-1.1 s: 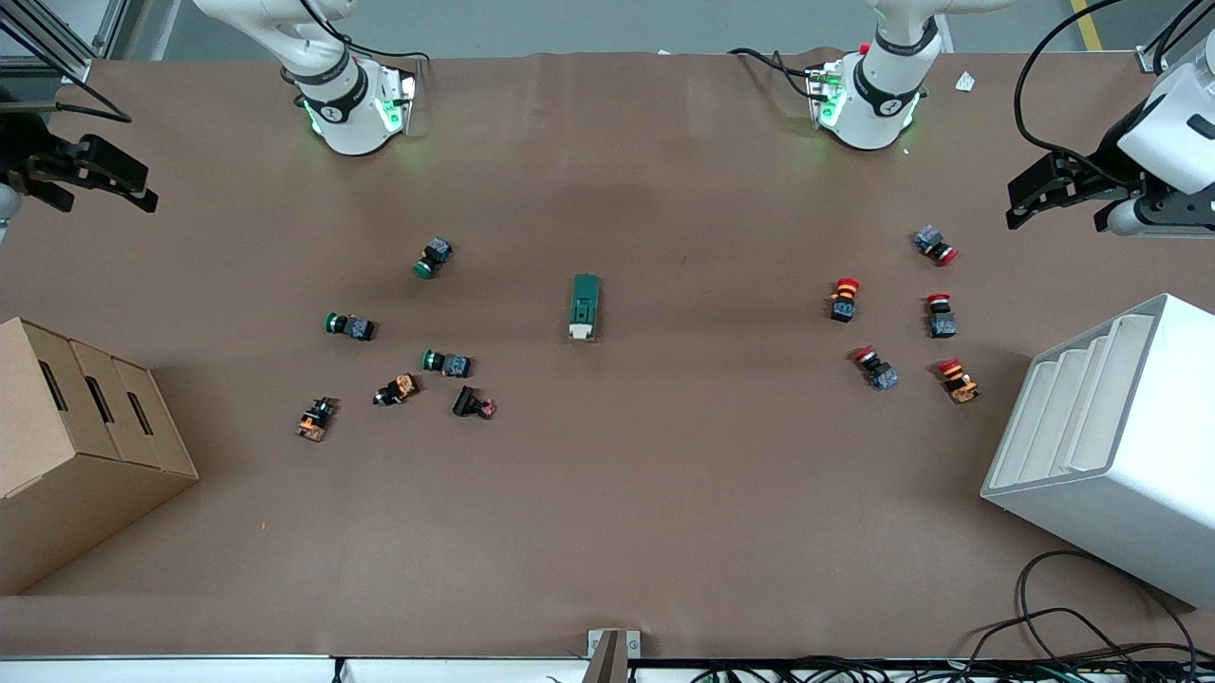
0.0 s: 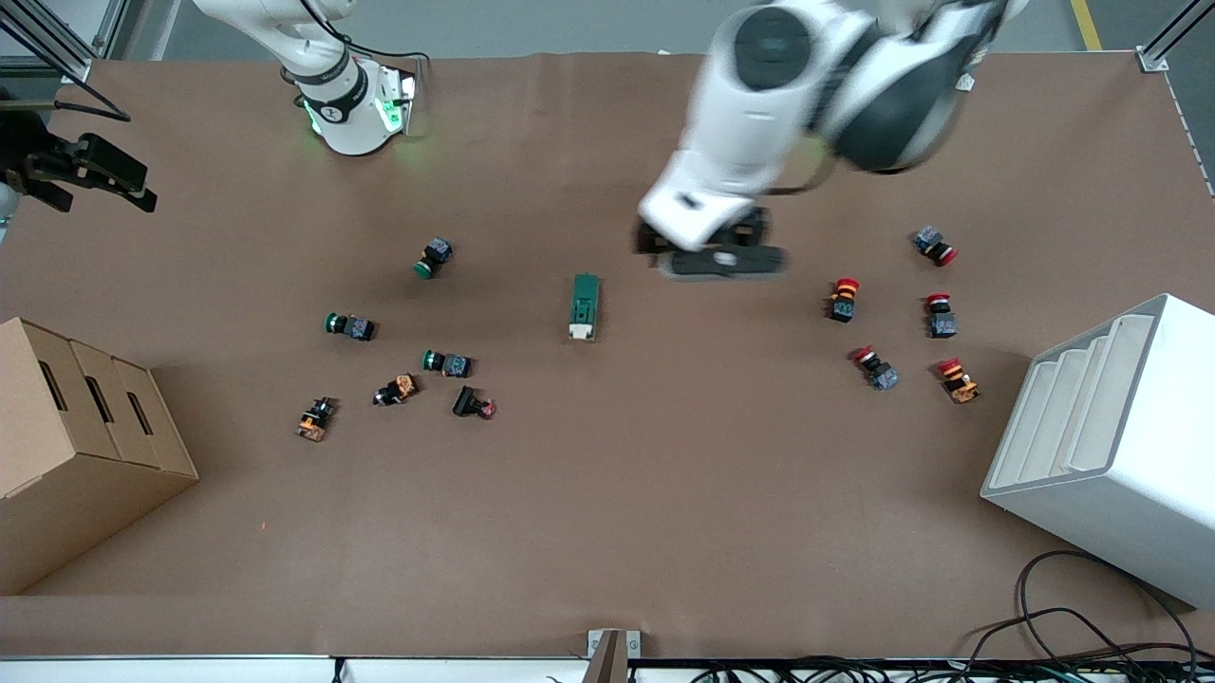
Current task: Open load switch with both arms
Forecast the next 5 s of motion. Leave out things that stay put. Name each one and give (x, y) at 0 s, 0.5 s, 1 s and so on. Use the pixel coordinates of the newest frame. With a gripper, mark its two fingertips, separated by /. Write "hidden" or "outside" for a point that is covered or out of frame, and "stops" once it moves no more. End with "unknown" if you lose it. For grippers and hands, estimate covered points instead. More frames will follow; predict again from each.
robot's left gripper: (654, 262)/(720, 260) (555, 292)/(608, 277) (554, 310)/(600, 296) (570, 300)/(615, 291) (567, 291)/(612, 292) stops
robot's right gripper: (78, 203)/(157, 203) (69, 208)/(149, 208) (111, 258)/(184, 258) (216, 313)/(284, 319) (414, 290)/(461, 326) (531, 306)/(556, 354) (572, 311)/(591, 357) (559, 294)/(579, 339) (554, 287)/(575, 332) (554, 254)/(574, 298) (553, 244)/(573, 288)

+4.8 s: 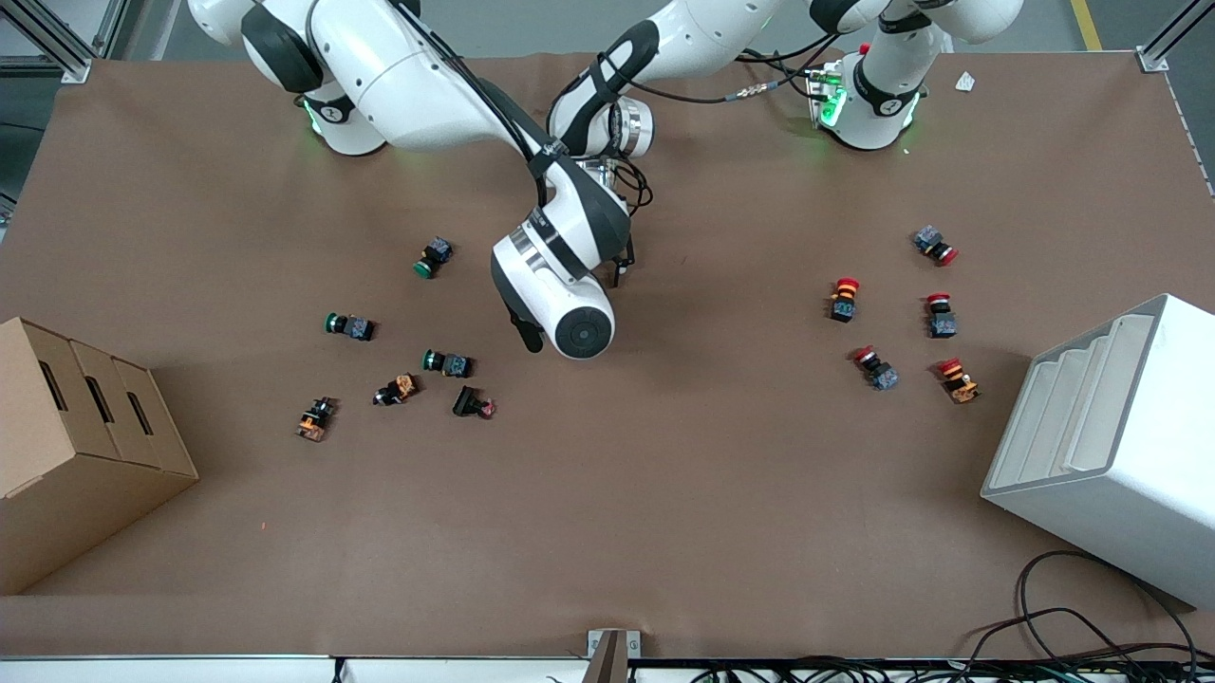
robot's left gripper: (570, 287)/(615, 288) (570, 287)/(615, 288) (570, 287)/(615, 288) (570, 287)/(615, 288) (574, 295)/(623, 288) (586, 308)/(647, 296) (689, 348)/(760, 336) (804, 342)/(881, 333) (832, 313)/(909, 308) (874, 298)/(952, 300) (948, 272)/(1023, 273)
robot's right gripper: (552, 246)/(573, 290) (555, 243)/(575, 286) (563, 247)/(583, 289) (544, 260)/(569, 302) (420, 320)/(467, 355) (263, 375)/(328, 382) (143, 387)/(212, 380) (125, 375)/(197, 368) (123, 364)/(196, 356) (89, 327)/(166, 319) (81, 311)/(159, 303)

